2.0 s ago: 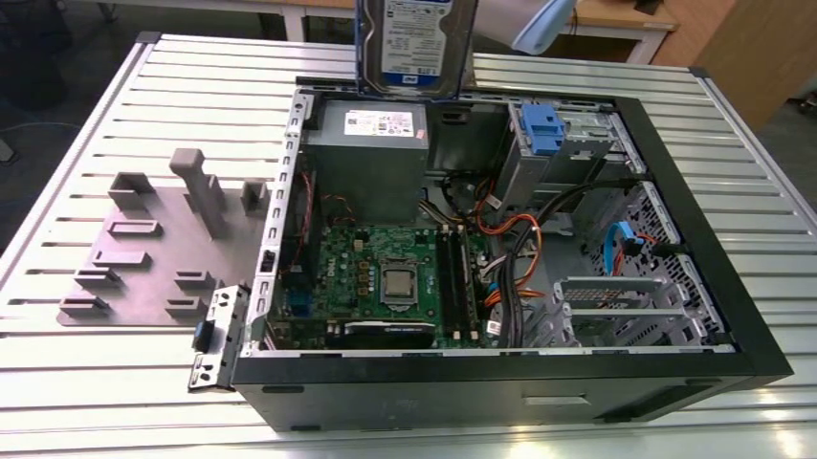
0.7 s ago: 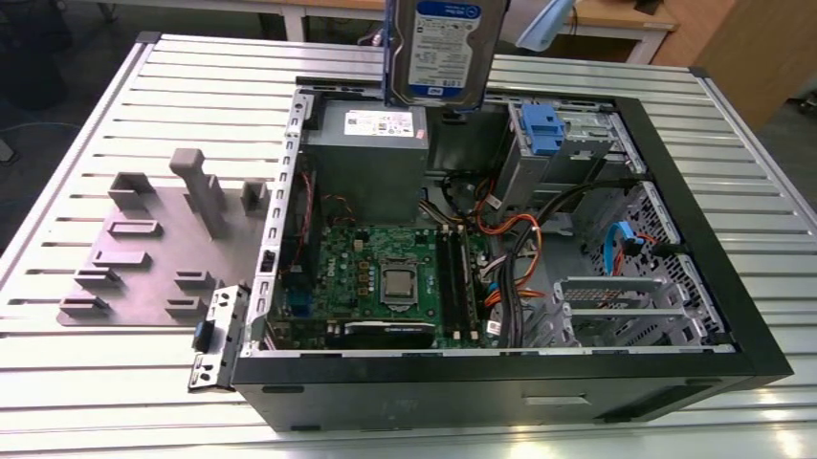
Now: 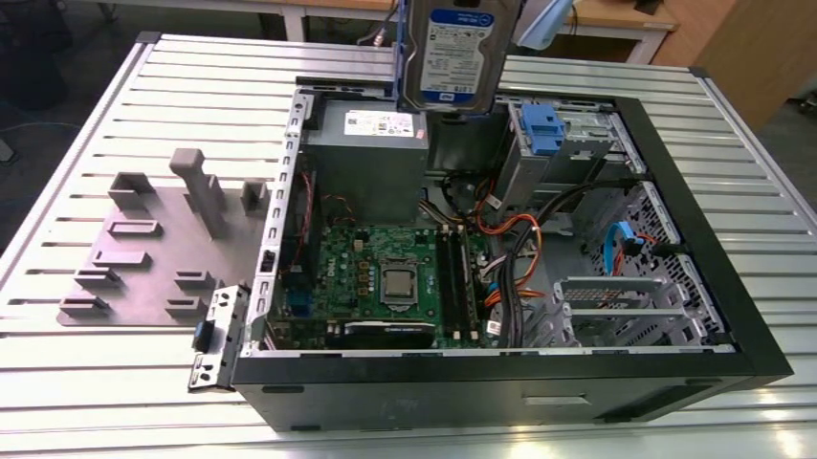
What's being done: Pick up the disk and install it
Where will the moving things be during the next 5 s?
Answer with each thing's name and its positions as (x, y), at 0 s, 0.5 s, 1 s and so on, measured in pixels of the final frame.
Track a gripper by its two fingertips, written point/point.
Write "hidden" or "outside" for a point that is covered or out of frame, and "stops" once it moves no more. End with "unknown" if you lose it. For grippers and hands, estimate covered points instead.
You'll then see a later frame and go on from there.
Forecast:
hard drive in blue caddy: (458, 38) (461, 43) (463, 50) (466, 59) (468, 70) (469, 84) (471, 98) (475, 115) (479, 133) (482, 150) (486, 167)
gripper: outside/(466, 5) outside/(469, 8) (468, 2)/(471, 16) (470, 11)/(473, 25) (473, 23)/(476, 38) (475, 35)/(479, 52) (478, 50)/(482, 67) (481, 65)/(485, 84) (485, 81)/(489, 101) (489, 99)/(494, 121) (493, 118)/(498, 142)

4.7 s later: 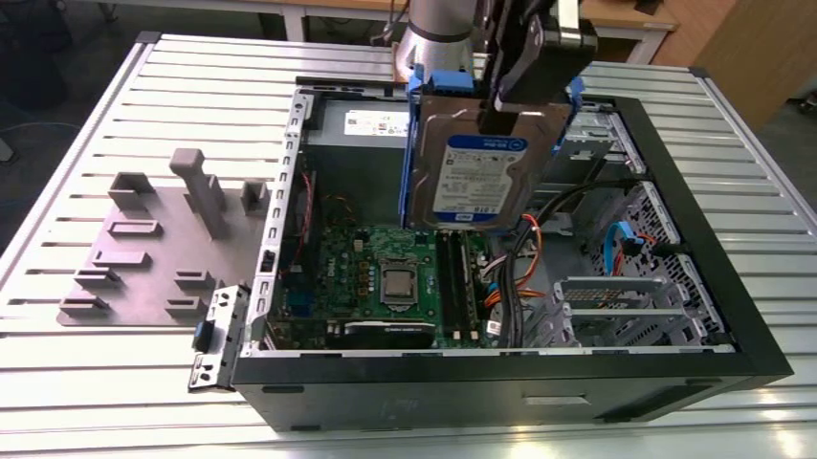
hard drive in blue caddy: (484, 157) (488, 173) (492, 188) (493, 197) (493, 200) (495, 201) (496, 201) (505, 204) (515, 206) (525, 209) (535, 211)
gripper: (491, 107)/(495, 130) (495, 124)/(500, 149) (498, 138)/(503, 164) (500, 146)/(505, 172) (500, 148)/(506, 174) (500, 149)/(506, 176) (501, 149)/(507, 176) (518, 150)/(525, 176) (535, 150)/(542, 176) (537, 149)/(544, 176) (545, 157)/(554, 184)

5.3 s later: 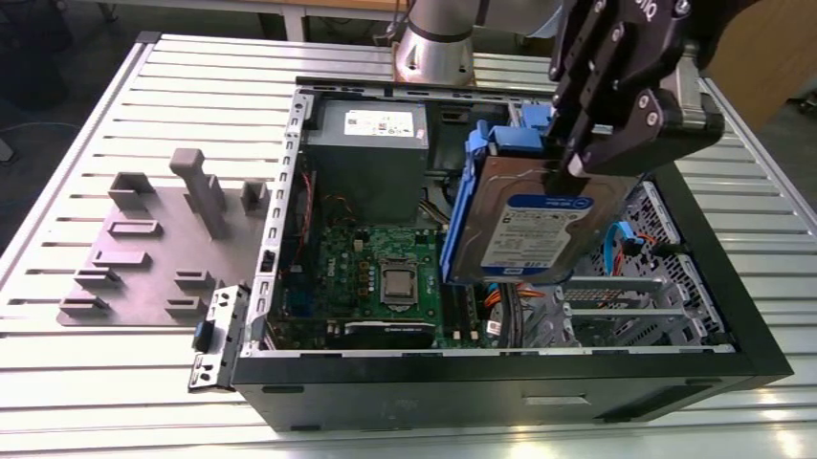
hard drive in blue caddy: (541, 213) (563, 214) (584, 215) (606, 216) (628, 217) (646, 218) (664, 221) (676, 223) (676, 226) stops
gripper: (553, 159)/(562, 187) (575, 160)/(585, 188) (598, 161)/(609, 189) (622, 162)/(635, 189) (649, 163)/(663, 191) (671, 167)/(686, 194) (690, 169)/(706, 196) (701, 171)/(717, 198) (702, 175)/(719, 202) (704, 181)/(721, 208) (704, 183)/(722, 210)

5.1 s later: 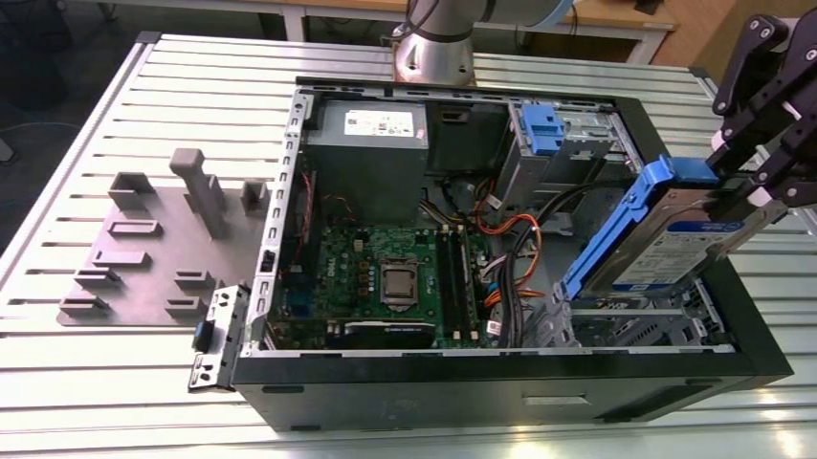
hard drive in blue caddy: (678, 233) (679, 233) (679, 233) (679, 235) (679, 236) (679, 237) (679, 238) (678, 239) (677, 241) (672, 246) (667, 251)
gripper: (705, 183)/(723, 211) (706, 183)/(723, 211) (706, 184)/(723, 211) (705, 185)/(722, 213) (705, 187)/(722, 215) (706, 188)/(723, 215) (707, 189)/(724, 217) (706, 190)/(723, 218) (703, 193)/(719, 221) (697, 199)/(713, 226) (690, 207)/(705, 234)

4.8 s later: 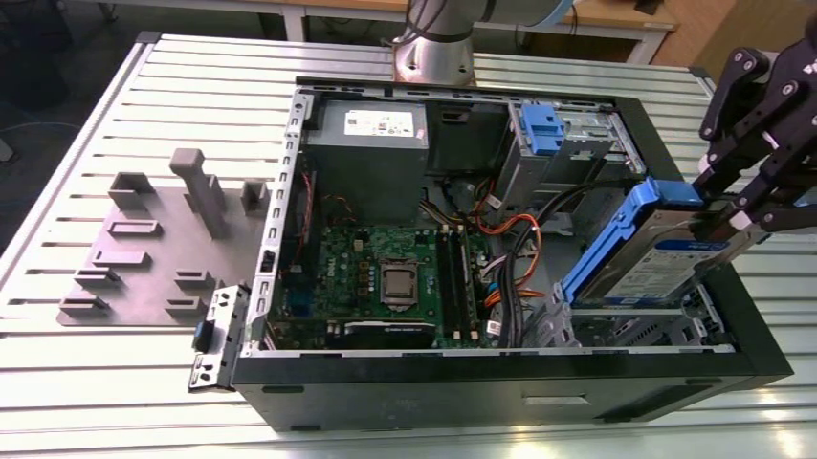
hard drive in blue caddy: (669, 249) (663, 254) (657, 259) (652, 264) (648, 268) (643, 273) (638, 278) (633, 282) (629, 286) (624, 291) (620, 295)
gripper: (693, 204)/(708, 231) (686, 211)/(701, 238) (679, 219)/(693, 245) (672, 226)/(686, 252) (666, 233)/(679, 259) (660, 240)/(673, 266) (654, 247)/(666, 272) (649, 253)/(661, 279) (644, 259)/(655, 285) (639, 265)/(649, 290) (635, 269)/(646, 294)

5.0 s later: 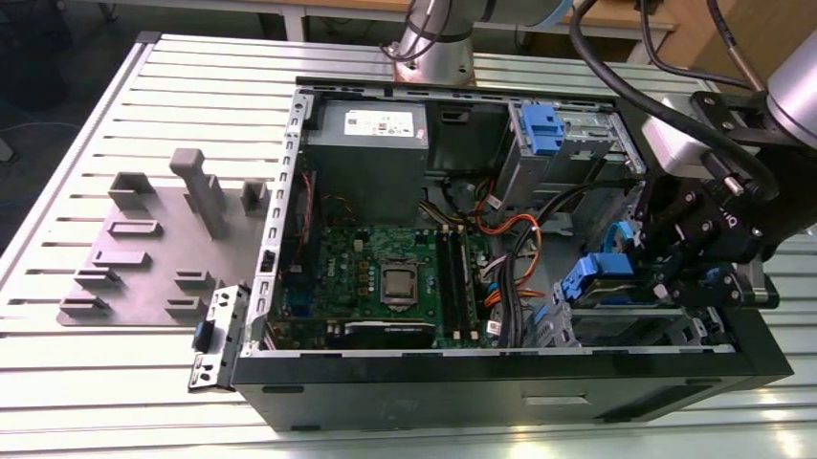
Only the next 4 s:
hard drive in blue caddy: (620, 295) (608, 306) (601, 312) stops

